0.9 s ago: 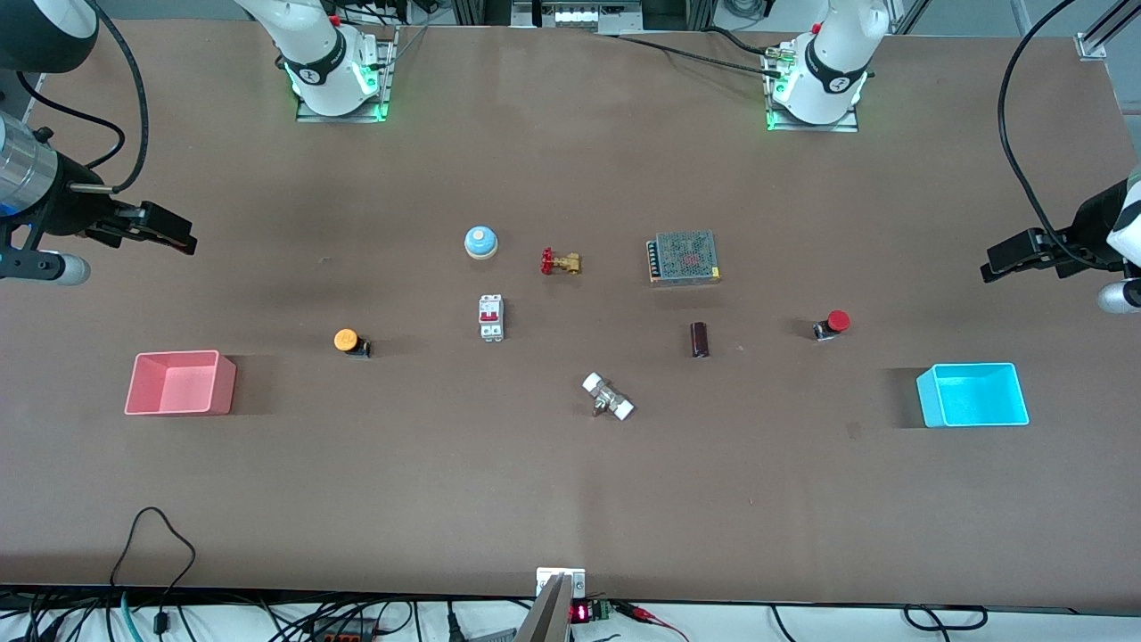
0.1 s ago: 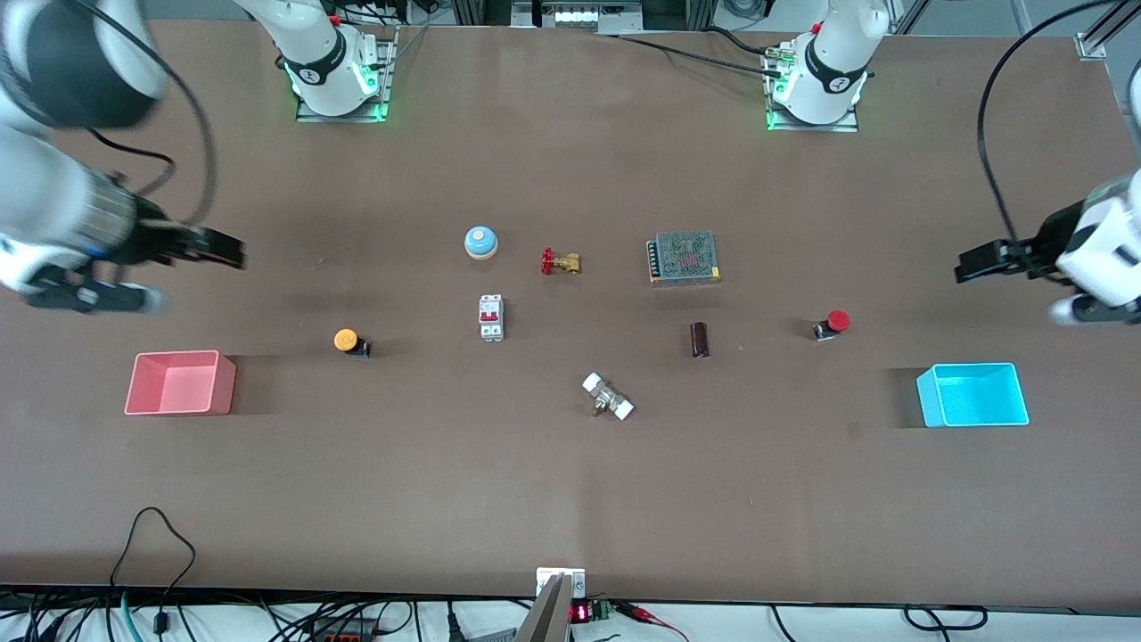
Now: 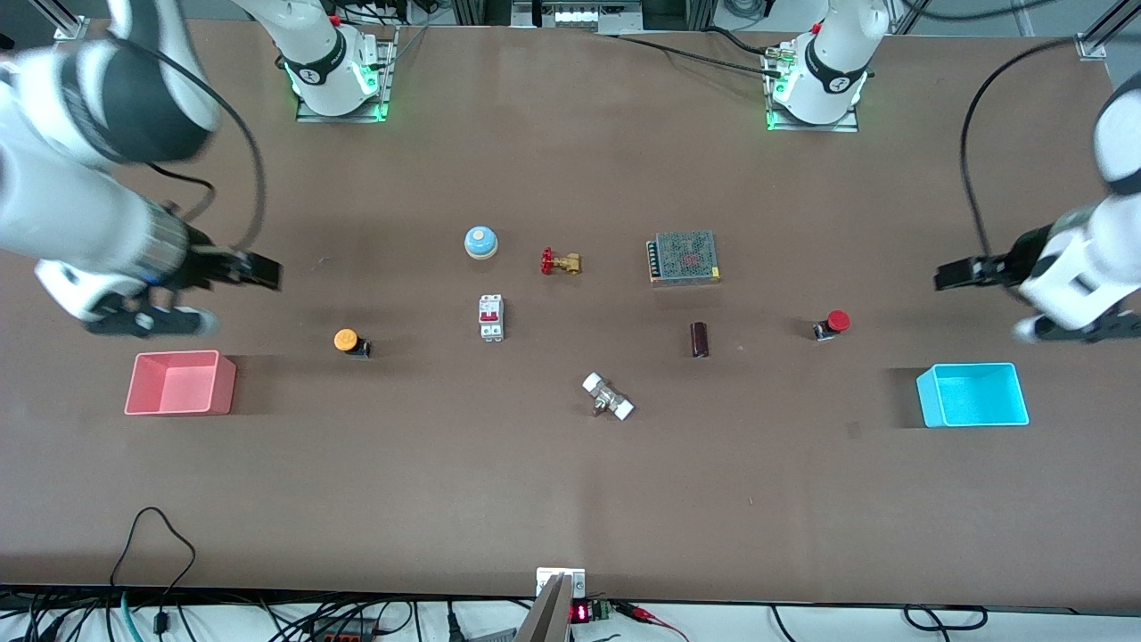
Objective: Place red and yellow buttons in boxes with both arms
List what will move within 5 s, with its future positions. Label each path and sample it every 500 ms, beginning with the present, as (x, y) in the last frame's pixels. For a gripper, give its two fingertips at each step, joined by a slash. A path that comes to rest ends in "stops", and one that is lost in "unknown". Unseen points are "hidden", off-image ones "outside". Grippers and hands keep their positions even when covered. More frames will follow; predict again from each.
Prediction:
yellow push button: (351, 342) (351, 342) hidden (351, 342) (351, 342) (351, 342) (351, 342) (337, 340) (322, 337) (168, 334) (136, 370)
red push button: (831, 325) (831, 325) (831, 325) (831, 325) (831, 325) (832, 326) (841, 333) (912, 357) (985, 381) (990, 393) (985, 393)
robot's left gripper: (935, 285)/(997, 282) (863, 331)/(915, 329) (834, 338)/(881, 335) (818, 332)/(863, 329) (808, 322)/(853, 319) (811, 318)/(842, 315) (830, 321)/(843, 320) (915, 346)/(928, 343) (977, 365)/(990, 362) (984, 378)/(998, 376) (980, 378)/(993, 378)
robot's right gripper: (215, 286)/(277, 286) (283, 347)/(335, 346) (315, 359)/(364, 358) (324, 362)/(373, 359) (330, 355)/(377, 352) (329, 353)/(372, 350) (335, 353)/(369, 351) (343, 353)/(363, 352) (325, 354)/(346, 352) (166, 351)/(191, 345) (119, 390)/(144, 383)

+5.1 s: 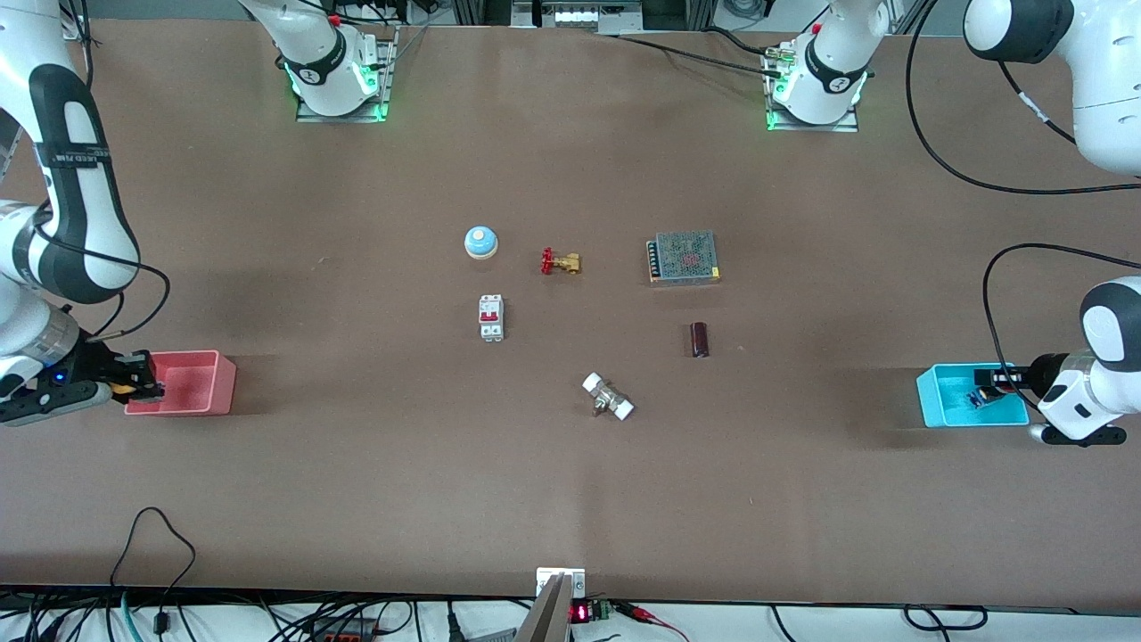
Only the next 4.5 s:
yellow push button: (132, 382) (158, 380) (172, 382) stops
robot's left gripper: (979, 377)/(992, 377) (967, 374)/(982, 375) (960, 378)/(986, 379) (962, 387)/(1009, 388) (1004, 398)/(1061, 401) (983, 376)/(1043, 377) (983, 332)/(1050, 332) (979, 311)/(1050, 309) (982, 292)/(1052, 289) (994, 292)/(1065, 288)
robot's right gripper: (132, 400)/(156, 393) (158, 399)/(180, 393) (173, 398)/(194, 392) (174, 396)/(195, 390) (173, 396)/(197, 389) (162, 398)/(201, 388) (125, 388)/(177, 372) (100, 297)/(168, 285) (117, 256)/(188, 246) (129, 258)/(199, 249)

